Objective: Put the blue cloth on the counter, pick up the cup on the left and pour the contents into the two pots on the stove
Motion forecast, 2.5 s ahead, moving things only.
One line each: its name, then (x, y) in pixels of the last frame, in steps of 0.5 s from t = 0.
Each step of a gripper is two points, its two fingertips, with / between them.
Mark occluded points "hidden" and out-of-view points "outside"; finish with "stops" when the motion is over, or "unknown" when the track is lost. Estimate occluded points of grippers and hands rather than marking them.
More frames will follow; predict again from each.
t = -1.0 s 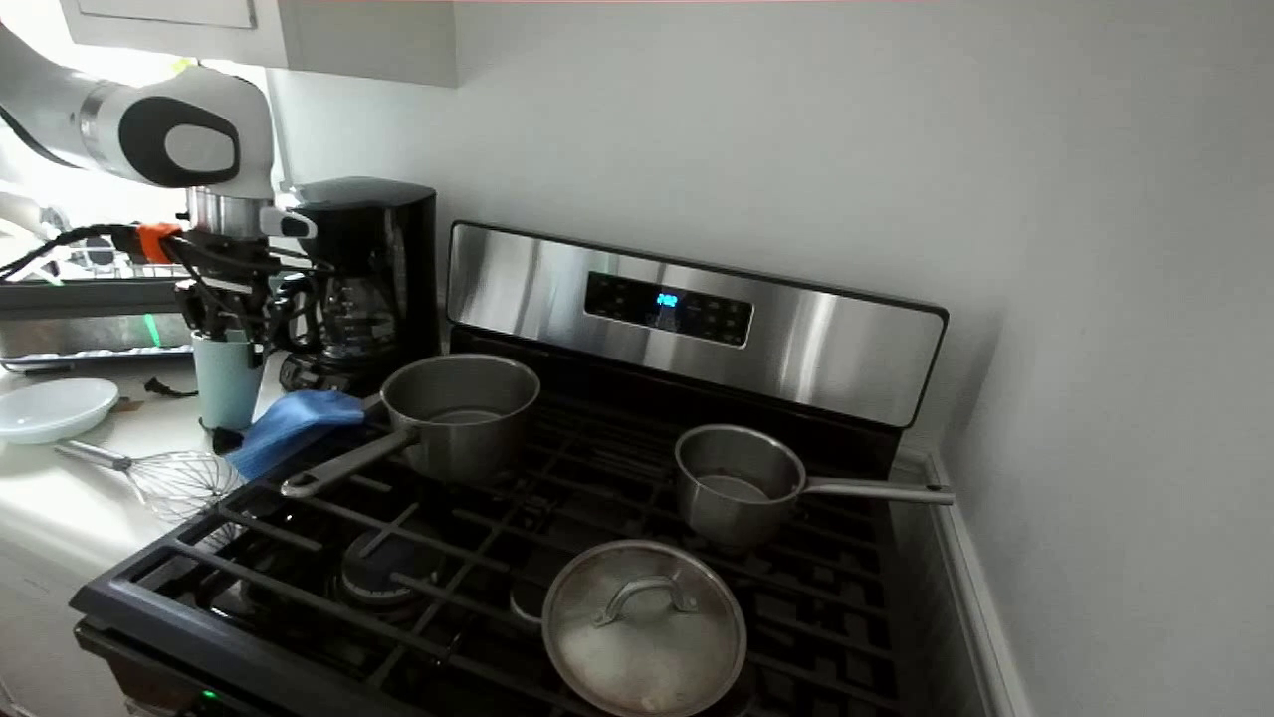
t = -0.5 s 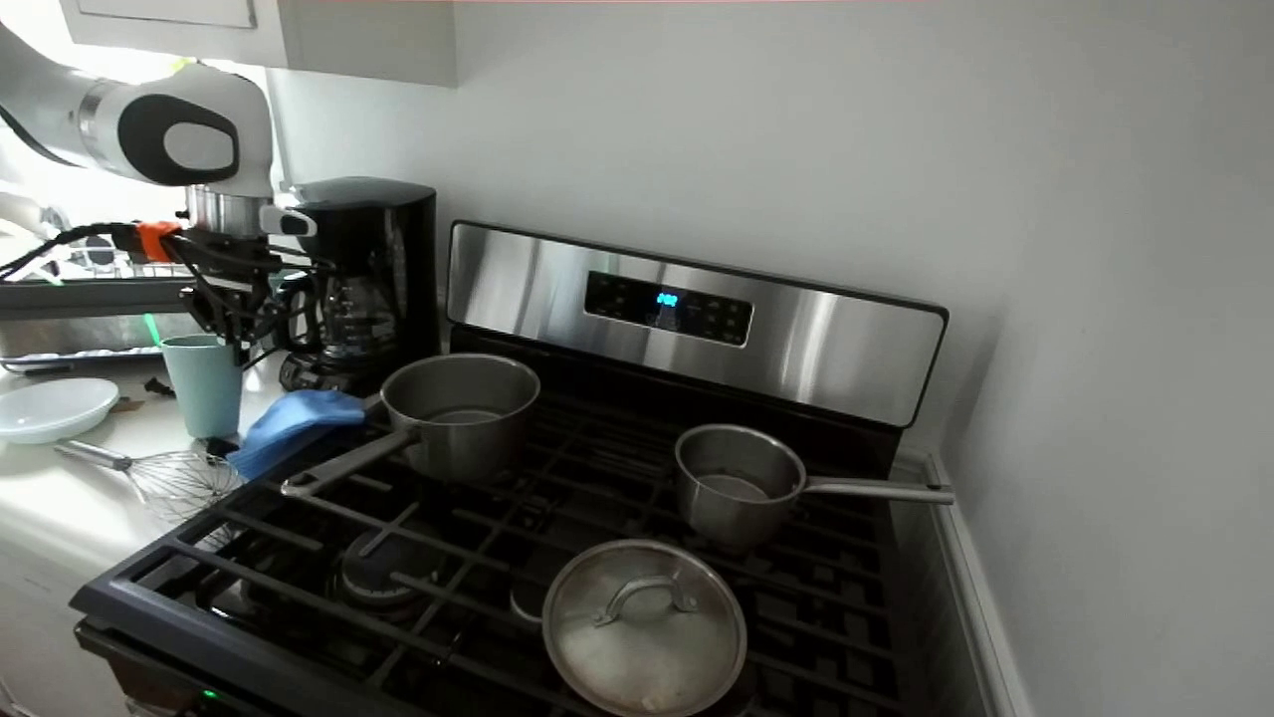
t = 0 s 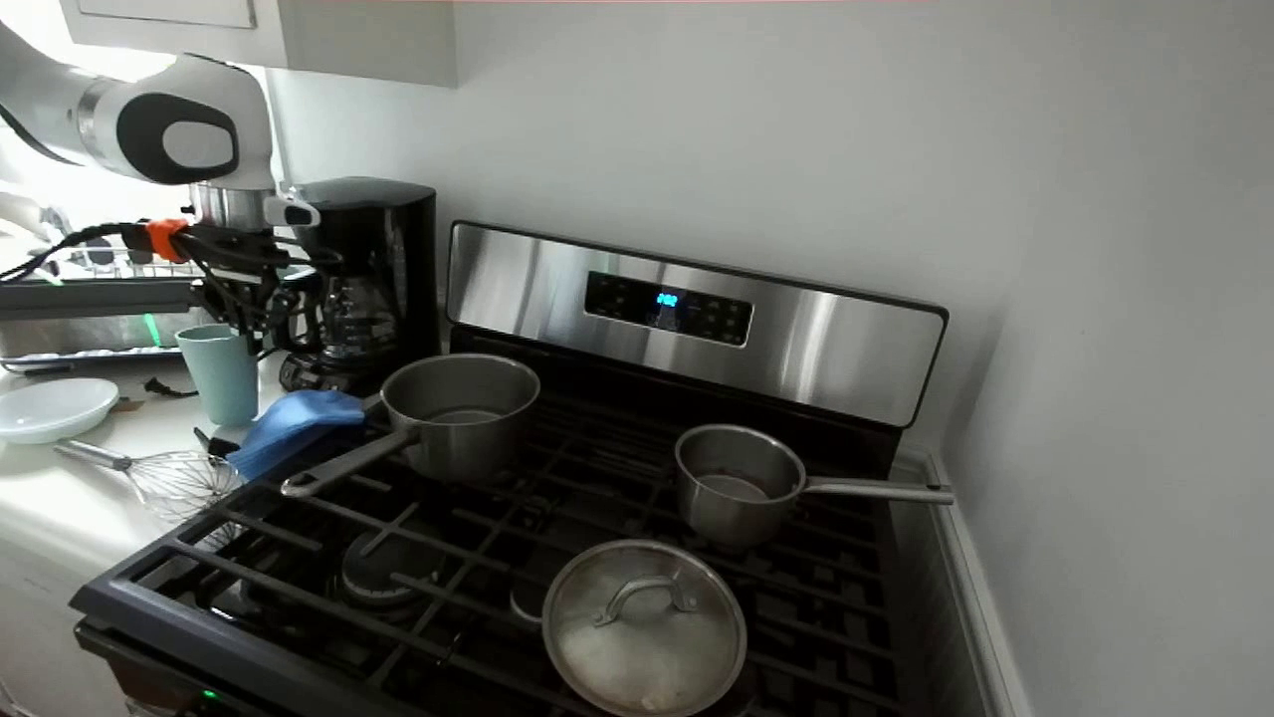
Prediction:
gripper: (256, 353)/(252, 352) (245, 357)/(242, 357) (263, 353)/(230, 350) (285, 321)/(215, 312) (293, 310)/(218, 294) (297, 265)/(218, 242)

